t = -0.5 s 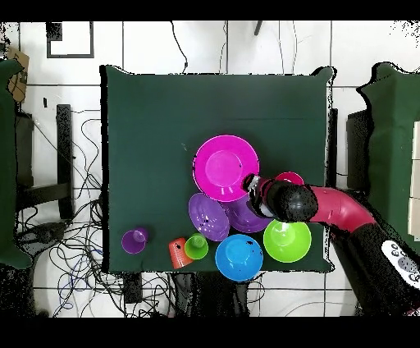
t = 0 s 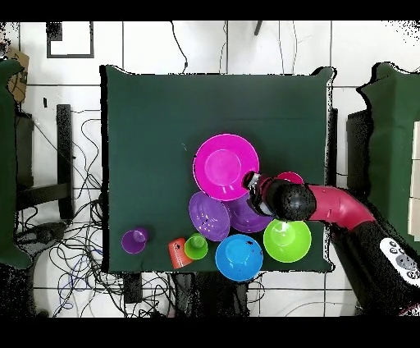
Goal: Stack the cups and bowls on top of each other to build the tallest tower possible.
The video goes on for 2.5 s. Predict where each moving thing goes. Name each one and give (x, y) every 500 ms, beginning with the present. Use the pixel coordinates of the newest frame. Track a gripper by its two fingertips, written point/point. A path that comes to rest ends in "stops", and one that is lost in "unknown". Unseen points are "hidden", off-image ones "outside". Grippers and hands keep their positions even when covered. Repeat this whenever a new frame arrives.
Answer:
large pink bowl: (226, 167) (227, 167) (239, 172) (247, 176) stops
gripper: (252, 180)/(252, 180) (253, 180)/(253, 180) (267, 186)/(267, 186) (274, 191)/(274, 191) stops

